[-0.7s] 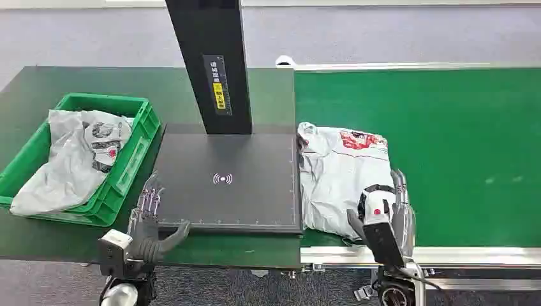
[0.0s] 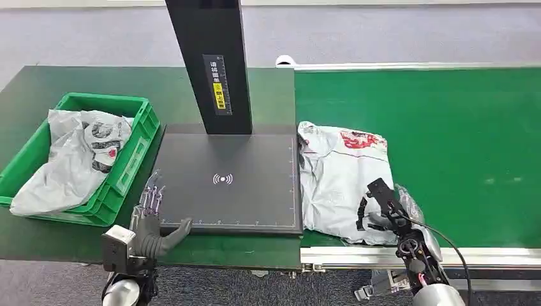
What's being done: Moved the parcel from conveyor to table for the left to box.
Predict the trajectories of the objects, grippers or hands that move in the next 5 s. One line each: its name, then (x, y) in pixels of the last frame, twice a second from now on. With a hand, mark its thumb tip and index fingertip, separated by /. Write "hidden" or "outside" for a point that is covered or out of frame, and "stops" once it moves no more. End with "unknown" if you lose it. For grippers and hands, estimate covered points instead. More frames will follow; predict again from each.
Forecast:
white plastic parcel with red print: (347, 183) (350, 147) (354, 111) (289, 134) (256, 146) (239, 154) (241, 166) (243, 174) (226, 160) (118, 109) (21, 121)
left robot hand: (188, 221)/(157, 172) (181, 218)/(146, 169) (173, 216)/(134, 166) (163, 203)/(120, 154) (186, 199)/(149, 155) (216, 199)/(187, 159) (243, 207)/(224, 163) (264, 211)/(256, 169) (243, 191)/(239, 175) (131, 143)/(114, 134) (37, 153)/(24, 139)
right robot hand: (369, 220)/(397, 186) (382, 183)/(406, 159) (395, 145)/(415, 131) (315, 160)/(329, 146) (270, 195)/(277, 159) (259, 224)/(266, 161) (330, 221)/(356, 129) (386, 218)/(429, 102) (385, 212)/(429, 100) (383, 215)/(434, 117) (381, 213)/(433, 122)

